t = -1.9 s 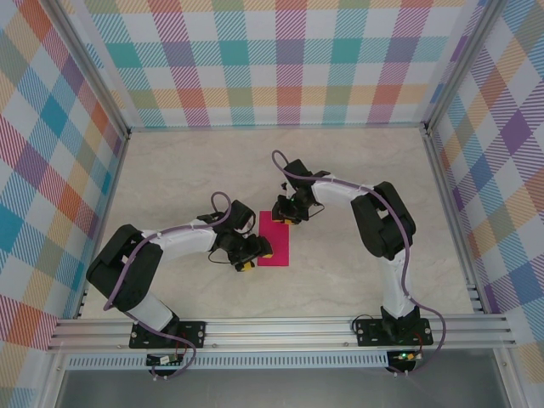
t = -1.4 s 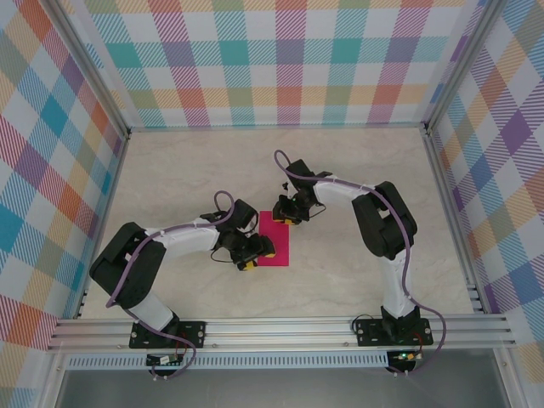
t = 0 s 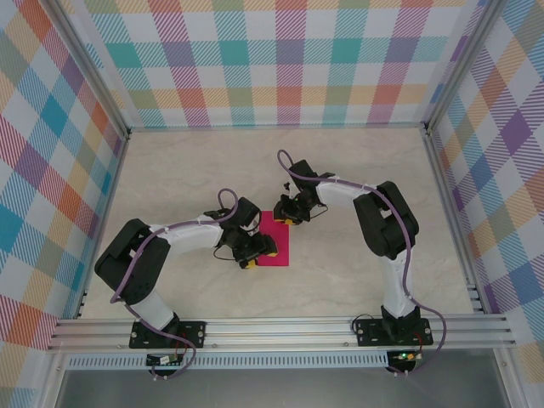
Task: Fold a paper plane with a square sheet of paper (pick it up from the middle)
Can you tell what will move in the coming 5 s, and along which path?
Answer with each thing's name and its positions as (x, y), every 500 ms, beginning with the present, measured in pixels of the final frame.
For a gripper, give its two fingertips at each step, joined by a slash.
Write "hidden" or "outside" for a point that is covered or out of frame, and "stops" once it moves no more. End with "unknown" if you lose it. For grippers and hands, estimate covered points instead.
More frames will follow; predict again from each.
robot's left gripper: (259, 263)/(274, 256) (263, 255)/(278, 247) (274, 244)/(286, 238) (276, 240)/(279, 238) (275, 240)/(278, 238) (276, 240)/(279, 238) (279, 242)/(282, 240) (279, 244)/(282, 243) stops
robot's right gripper: (276, 220)/(283, 222) (277, 220)/(283, 222) (279, 218)/(287, 221) (293, 228)/(301, 232) (284, 238)/(289, 241) (287, 241)/(287, 242) stops

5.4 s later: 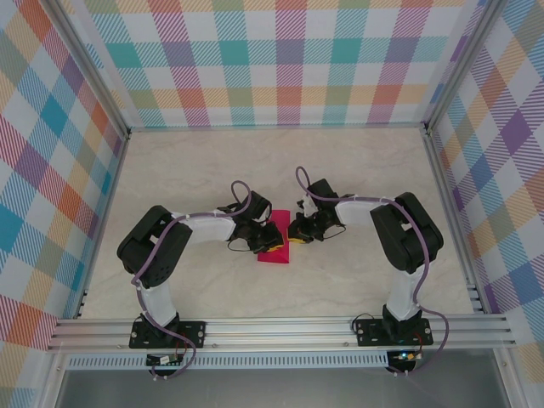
robot's left gripper: (280, 247)/(282, 245) (280, 247)/(282, 246) (279, 247)/(281, 246) (277, 240)/(279, 239) (271, 244)/(273, 243) (270, 243)/(272, 242) (262, 241)/(265, 239) (261, 230)/(265, 228) (266, 238)/(269, 237) (258, 236)/(261, 235) (267, 234)/(269, 233)

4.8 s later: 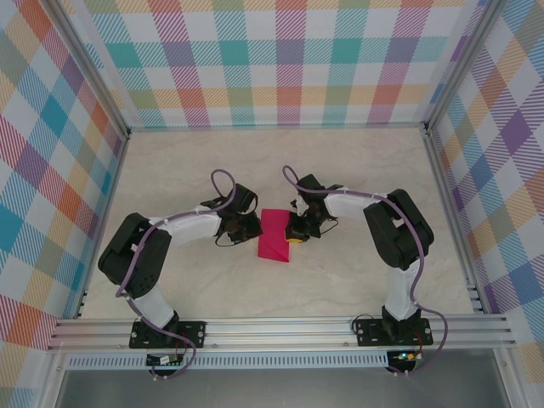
robot's left gripper: (256, 234)/(259, 233) (275, 239)/(277, 238) (275, 243)/(276, 243) stops
robot's right gripper: (289, 240)/(290, 241) (289, 240)/(290, 240) (288, 240)/(289, 240) (290, 237)/(292, 237) (282, 254)/(283, 254) (283, 259)/(285, 259) stops

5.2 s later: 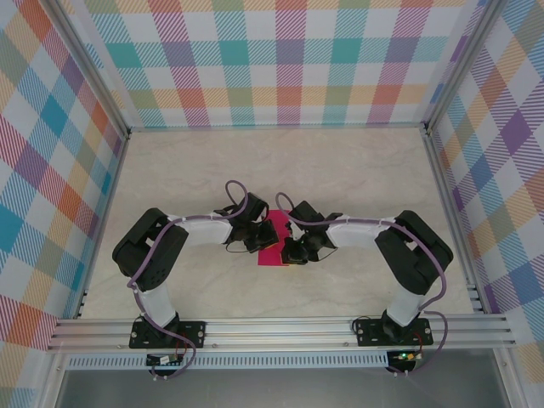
robot's left gripper: (275, 243)/(276, 243) (275, 243)/(276, 243) (276, 244)/(276, 243) (274, 242)/(275, 241) (271, 240)/(272, 240) (268, 238)/(269, 238) (269, 238)/(269, 238) (269, 238)/(269, 238) (269, 238)/(269, 238) (269, 238)/(269, 238) (262, 226)/(269, 221)
robot's right gripper: (284, 263)/(285, 263) (292, 268)/(294, 268) (281, 256)/(282, 256) (283, 258)/(284, 258) (283, 258)/(284, 258) (283, 258)/(284, 258) (272, 243)/(273, 243) (272, 249)/(273, 249) (278, 256)/(279, 255) (293, 267)/(294, 267) (282, 232)/(290, 232)

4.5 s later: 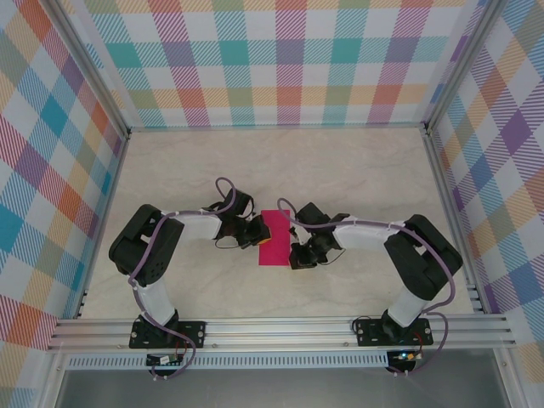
red folded paper sheet: (275, 238) (275, 238) (275, 237) (275, 236) (275, 236) (273, 233) (258, 218) (218, 206) (241, 208) (247, 209) (258, 213)
robot's left gripper: (269, 238)/(269, 238) (262, 226)/(270, 222) (258, 239)/(266, 233) (264, 242)/(271, 236) (269, 240)/(274, 236) (272, 237)/(273, 236) (258, 200)/(258, 200) (234, 194)/(234, 194) (261, 213)/(262, 213) (269, 221)/(277, 224) (281, 223)/(291, 225)
robot's right gripper: (292, 267)/(293, 267) (282, 232)/(289, 232) (283, 237)/(290, 238) (286, 234)/(287, 234) (286, 236)/(288, 236) (288, 227)/(301, 231) (307, 199)/(335, 207) (327, 200)/(355, 211) (343, 206)/(369, 221) stops

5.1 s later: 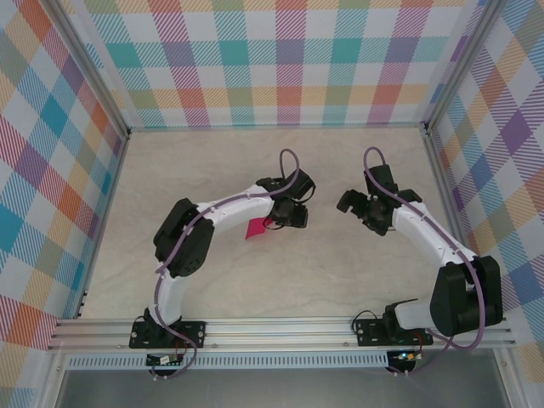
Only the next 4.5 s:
red folded paper sheet: (262, 214) (265, 214) (265, 214) (268, 216) (277, 222) (281, 226) stops
robot's left gripper: (290, 221)/(301, 222) (232, 211)/(253, 203) (193, 229)/(220, 213) (197, 231)/(223, 215) (214, 227)/(238, 213) (269, 216)/(281, 210) (274, 219)/(283, 214) stops
robot's right gripper: (344, 207)/(370, 223) (305, 200)/(327, 211) (245, 206)/(265, 212) (244, 218)/(265, 221) (266, 233)/(286, 233) (292, 227)/(312, 235) (289, 231)/(305, 242) (287, 237)/(301, 247) (286, 244)/(296, 251) (287, 244)/(294, 249)

